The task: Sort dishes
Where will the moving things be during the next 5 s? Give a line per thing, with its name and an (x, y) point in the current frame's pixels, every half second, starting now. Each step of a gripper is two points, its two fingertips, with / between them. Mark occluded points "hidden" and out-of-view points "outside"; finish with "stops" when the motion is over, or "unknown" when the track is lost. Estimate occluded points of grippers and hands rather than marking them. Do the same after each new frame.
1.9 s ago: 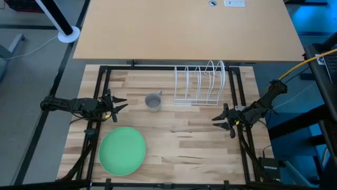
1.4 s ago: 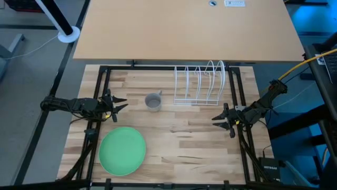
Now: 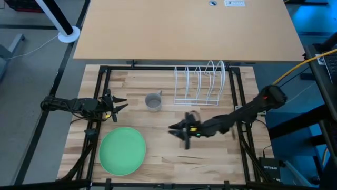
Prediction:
green plate: (122, 151) (122, 151) (122, 151) (122, 151) (122, 151) (122, 151) (121, 152) (122, 150) (128, 144) (133, 138) (151, 113)
robot's left gripper: (127, 100)/(128, 104) (127, 101)/(128, 104) (127, 101)/(128, 104) (127, 101)/(128, 104) (127, 101)/(128, 104) (127, 101)/(128, 104) (127, 101)/(128, 104) (127, 101)/(128, 104) (127, 100)/(128, 103) (121, 90)/(122, 94) (117, 87)/(118, 91)
robot's right gripper: (167, 131)/(168, 127) (146, 134)/(147, 131) (143, 138)/(145, 136) (142, 139)/(145, 137) (143, 142)/(146, 140) (143, 141)/(146, 140) (140, 145)/(143, 144) (140, 145)/(140, 145) (139, 141)/(140, 141) (149, 130)/(149, 130) (175, 101)/(175, 101)

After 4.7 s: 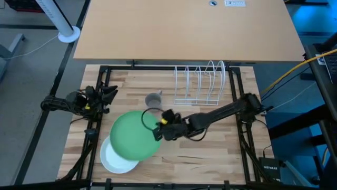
green plate: (135, 136) (161, 99) (189, 77) (207, 58) (212, 55) (216, 57) (220, 58) (234, 51) (225, 50) (226, 49) (226, 47)
robot's left gripper: (116, 87)/(117, 90) (118, 88)/(119, 92) (121, 91)/(122, 94) (121, 91)/(122, 94) (127, 95)/(127, 99) (140, 97)/(141, 101) (153, 98)/(154, 103) (160, 97)/(161, 102) (161, 96)/(162, 100) (161, 96)/(162, 100) (160, 93)/(162, 97)
robot's right gripper: (157, 121)/(157, 121) (187, 89)/(187, 89) (214, 71)/(214, 71) (232, 58)/(232, 58) (241, 50)/(241, 50) (241, 51)/(241, 51) (244, 53)/(244, 53) (258, 49)/(258, 49) (248, 45)/(248, 45) (257, 37)/(257, 37) (248, 39)/(248, 39)

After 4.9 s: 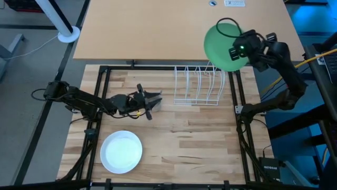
green plate: (227, 47) (224, 46) (219, 49) (213, 52) (212, 53) (212, 53) (211, 55) stops
white wire dish rack: (199, 84) (199, 84) (196, 91) (194, 97) (195, 98) (197, 99) (198, 100) (199, 101) (199, 101) stops
robot's left gripper: (161, 94)/(162, 98) (159, 86)/(161, 90) (160, 83)/(162, 87) (166, 87)/(167, 92) (171, 88)/(171, 92) (176, 85)/(175, 88) (177, 88)/(176, 90) (176, 88)/(176, 89) (178, 94)/(177, 96) (178, 98)/(177, 99) (178, 95)/(178, 95)
robot's right gripper: (249, 40)/(249, 40) (245, 39)/(245, 39) (234, 43)/(234, 43) (233, 44)/(233, 44) (232, 44)/(232, 44) (232, 45)/(232, 45) (230, 46)/(230, 46) stops

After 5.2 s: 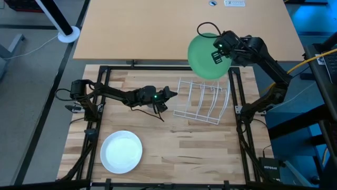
green plate: (210, 56) (208, 52) (209, 52) (204, 57) (201, 64) (199, 71) (198, 73) (197, 74) (197, 75) (194, 78) (191, 85)
robot's left gripper: (178, 94)/(177, 94) (176, 92)/(176, 92) (175, 89)/(175, 89) (174, 88)/(174, 89) (171, 83)/(170, 85) (176, 93)/(176, 95) (177, 91)/(177, 92) (178, 93)/(178, 95) (178, 95)/(178, 97) (179, 90)/(179, 92) (180, 95)/(180, 96)
robot's right gripper: (229, 46)/(229, 46) (230, 43)/(230, 43) (232, 45)/(232, 45) (228, 49)/(228, 49) (225, 51)/(225, 51) (220, 60)/(220, 60) (217, 63)/(217, 63) (217, 63)/(217, 63) (217, 64)/(217, 64) (216, 65)/(216, 65) (208, 73)/(208, 72)

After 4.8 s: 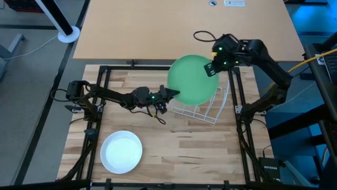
green plate: (193, 80) (190, 88) (190, 92) (192, 94) (198, 95) (203, 94) (203, 86) (204, 81) stops
white wire dish rack: (201, 99) (201, 99) (201, 99) (201, 99) (201, 99) (200, 99) (199, 97) (198, 95) (196, 93) (194, 92) (193, 91)
robot's left gripper: (180, 92)/(180, 94) (180, 98)/(180, 99) (180, 102)/(180, 102) (181, 108)/(181, 109) (185, 105)/(185, 106) (197, 103)/(197, 104) (200, 91)/(200, 92) (200, 83)/(201, 83) stops
robot's right gripper: (211, 69)/(211, 69) (207, 73)/(207, 73) (202, 74)/(205, 73) (213, 55)/(216, 52) (224, 41)/(228, 38) (228, 40)/(232, 37) (228, 40)/(232, 37) (224, 44)/(227, 41) (230, 55)/(233, 52) (232, 84)/(235, 82) (220, 87)/(223, 86)

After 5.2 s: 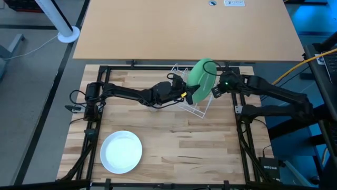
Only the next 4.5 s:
robot's left gripper: (200, 85)/(200, 85) (199, 85)/(200, 86) (198, 84)/(200, 86) (195, 74)/(199, 77) (192, 67)/(195, 72) (177, 94)/(178, 101) (152, 137)/(152, 143) (135, 158)/(137, 163) (113, 169)/(116, 175) (105, 175)/(106, 182)
robot's right gripper: (218, 85)/(221, 84) (215, 81)/(218, 79) (215, 80)/(218, 79) (215, 81)/(217, 80) (215, 82)/(218, 80) (218, 84)/(221, 82) (217, 88)/(220, 86) (216, 103)/(218, 101) (202, 119)/(203, 116) (172, 134)/(172, 132)

